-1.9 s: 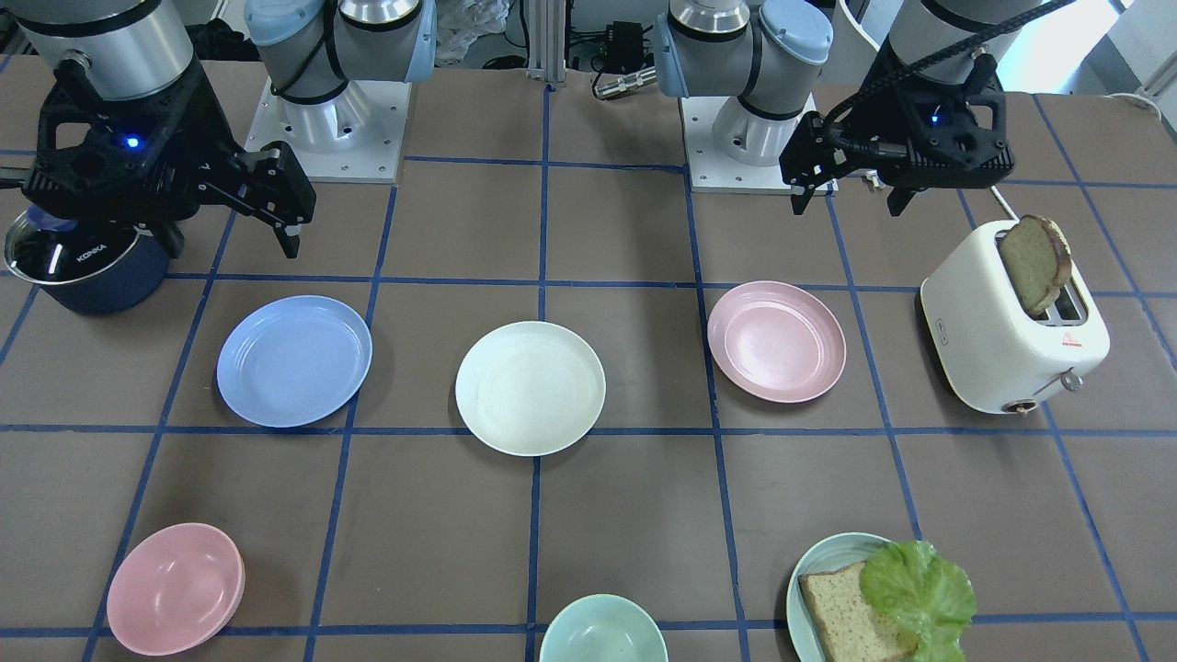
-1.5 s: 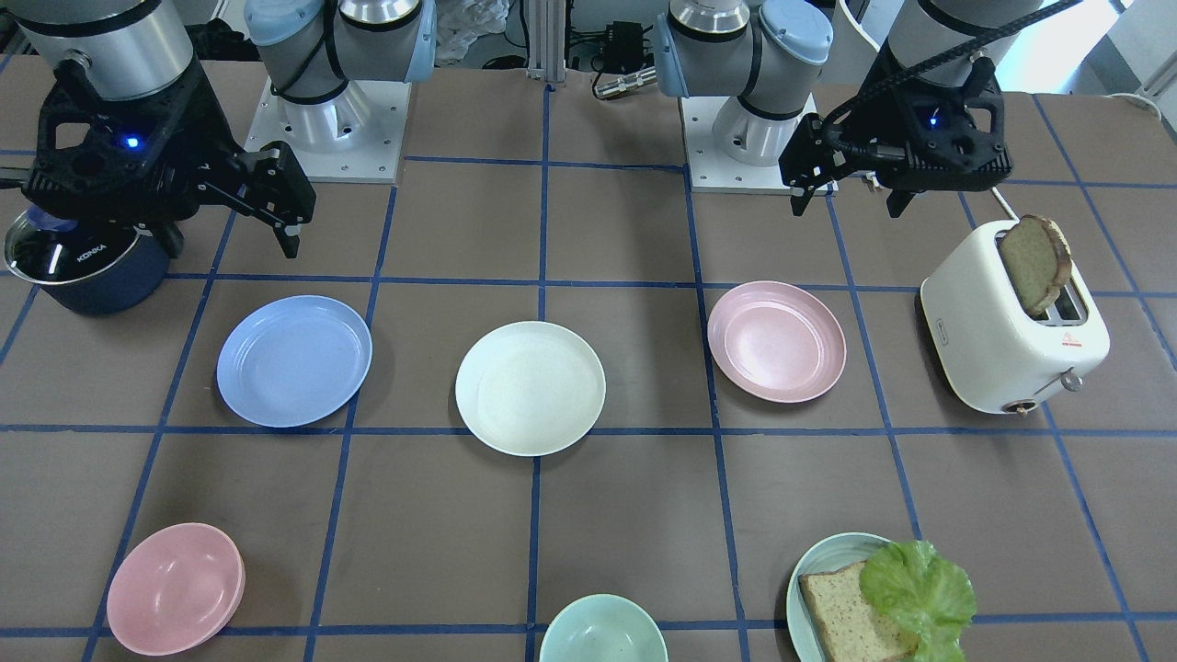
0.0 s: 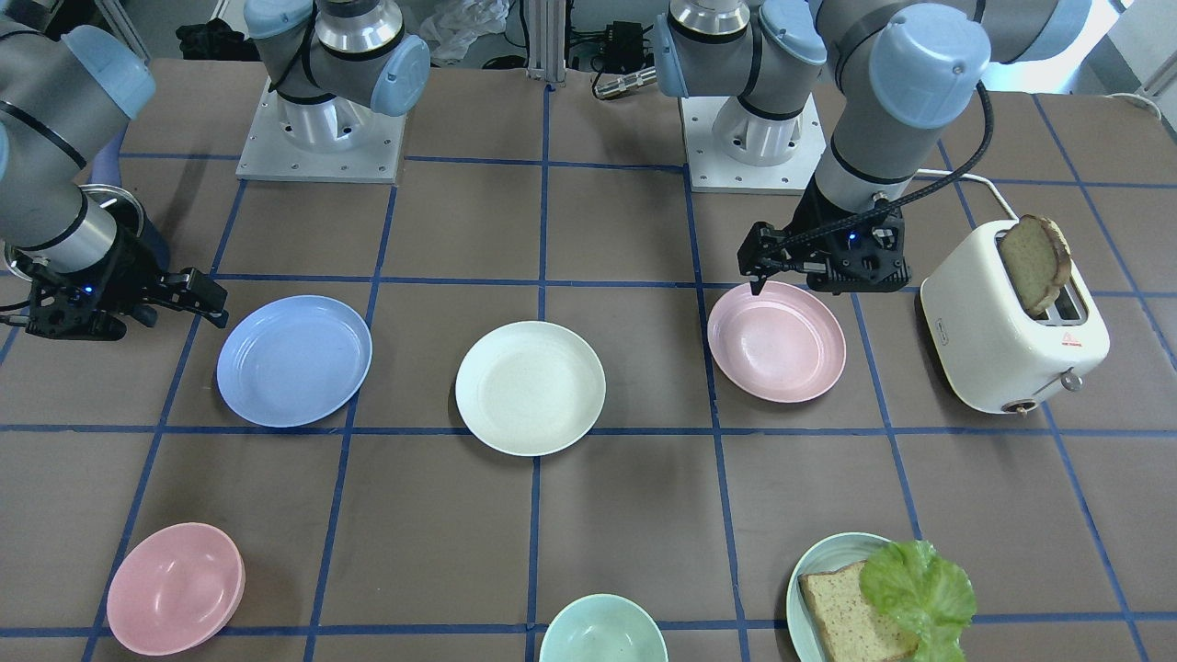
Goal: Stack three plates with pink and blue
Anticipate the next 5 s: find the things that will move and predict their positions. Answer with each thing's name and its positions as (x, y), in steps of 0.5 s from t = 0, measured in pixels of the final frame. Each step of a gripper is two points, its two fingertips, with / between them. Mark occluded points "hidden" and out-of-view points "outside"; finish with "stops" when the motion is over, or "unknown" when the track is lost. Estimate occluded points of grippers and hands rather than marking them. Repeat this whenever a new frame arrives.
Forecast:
blue plate: (294, 360) (294, 360) (294, 360) (293, 360) (279, 359) (265, 358) (252, 357) (245, 356) (237, 355) (227, 357) (217, 358)
pink plate: (776, 340) (776, 340) (776, 340) (776, 340) (776, 340) (776, 340) (776, 341) (776, 343) (776, 347) (777, 355) (760, 363)
robot's left gripper: (831, 287)/(758, 287) (804, 298)/(737, 302) (780, 297)/(721, 309) (763, 315)/(708, 325) (738, 327)/(690, 334) (728, 336)/(689, 340) (720, 348)/(692, 349) (711, 349)/(701, 349) (708, 348)/(706, 348) (711, 351)/(708, 351) (694, 354)/(692, 354)
robot's right gripper: (225, 323)/(160, 322) (255, 334)/(196, 335) (258, 347)/(200, 348) (252, 354)/(219, 355) (233, 352)/(230, 352) (207, 351)/(204, 351) (180, 350)/(177, 350) (172, 349)/(169, 349) (164, 350)/(161, 350) (151, 352)/(147, 352) (142, 354)/(139, 354)

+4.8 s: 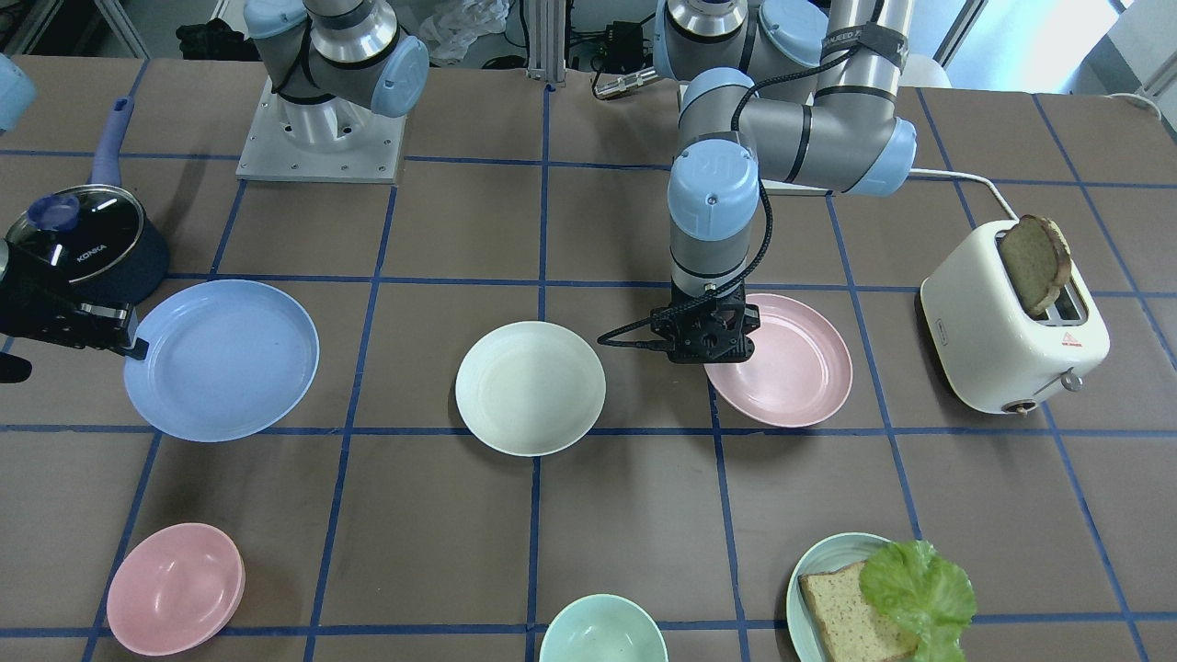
blue plate: (221, 359) (211, 356) (202, 354) (196, 356) (193, 361) stops
pink plate: (778, 360) (734, 368) (691, 375) (654, 381) (620, 386) (587, 391) (570, 388) (553, 384) (539, 381) stops
robot's left gripper: (704, 353)/(702, 353) (670, 362)/(667, 362) (614, 375)/(611, 375) (560, 391)/(557, 392) (534, 397)/(531, 398) (508, 402)/(506, 402) (484, 407)/(481, 408) (473, 404)/(471, 406) stops
robot's right gripper: (145, 353)/(142, 353) (139, 353)/(136, 353) (121, 347)/(117, 347) (118, 350)/(115, 350) (106, 356)/(103, 357) stops

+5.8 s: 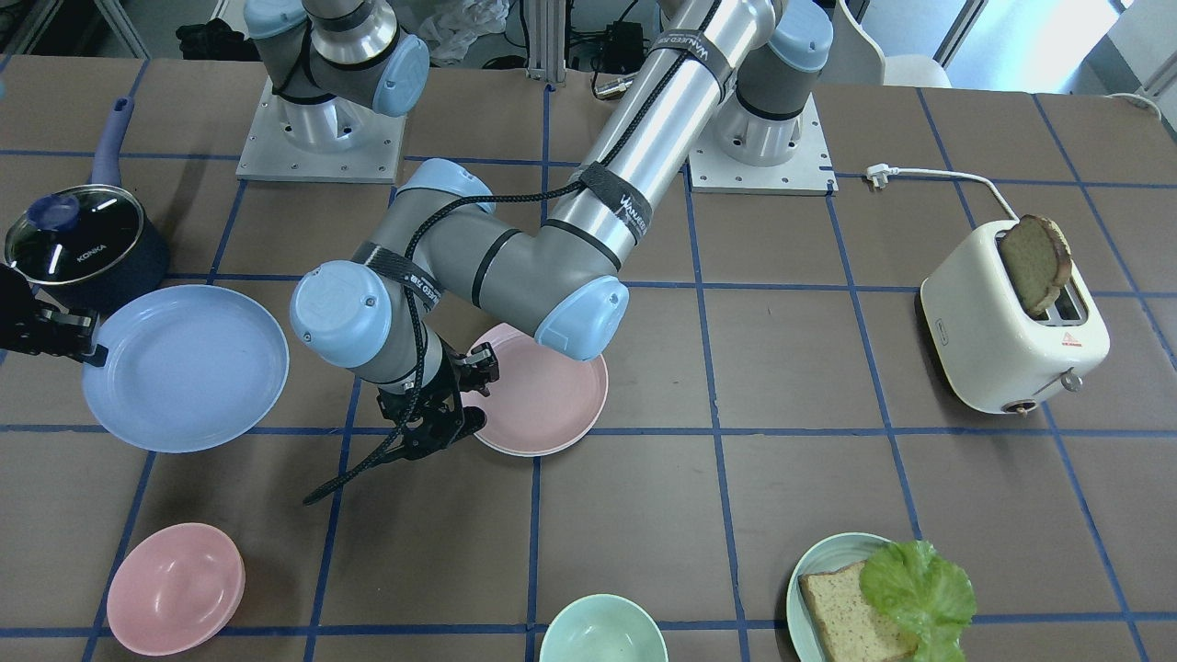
blue plate: (186, 368) (186, 369) (201, 371) (259, 378) (327, 381) (404, 382) (481, 382) (516, 383) (522, 384) stops
robot's left gripper: (484, 393)/(451, 410) (507, 376)/(438, 406) (569, 374)/(486, 392) (671, 378)/(577, 380) (810, 360)/(715, 348) (838, 311)/(746, 289) (851, 276)/(761, 254) (877, 259)/(788, 248) stops
robot's right gripper: (103, 359)/(99, 359) (102, 359)/(98, 359) (111, 361)/(107, 361) (169, 368)/(165, 368) (245, 366)/(241, 366) (339, 364)/(335, 364) (420, 368)/(416, 368) (454, 365)/(451, 364) (462, 359)/(459, 359) (477, 362)/(460, 360) (466, 385)/(399, 384)

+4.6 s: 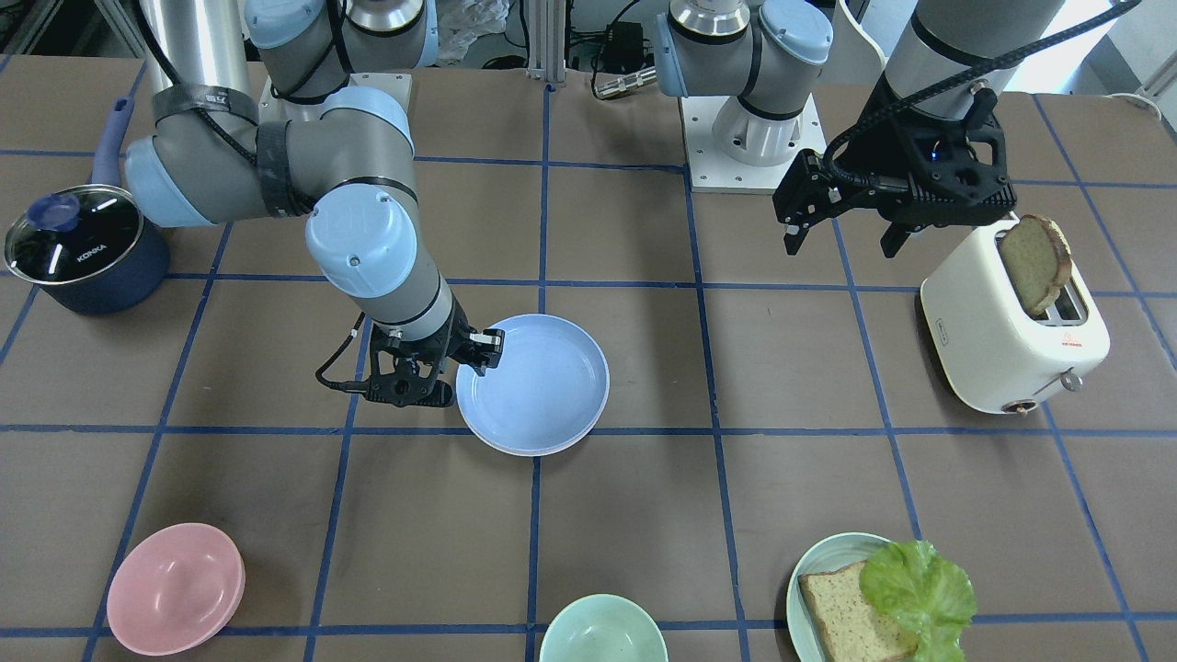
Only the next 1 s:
robot's right gripper: (479, 366)/(450, 365) (448, 390)/(370, 391) (340, 374)/(242, 382)

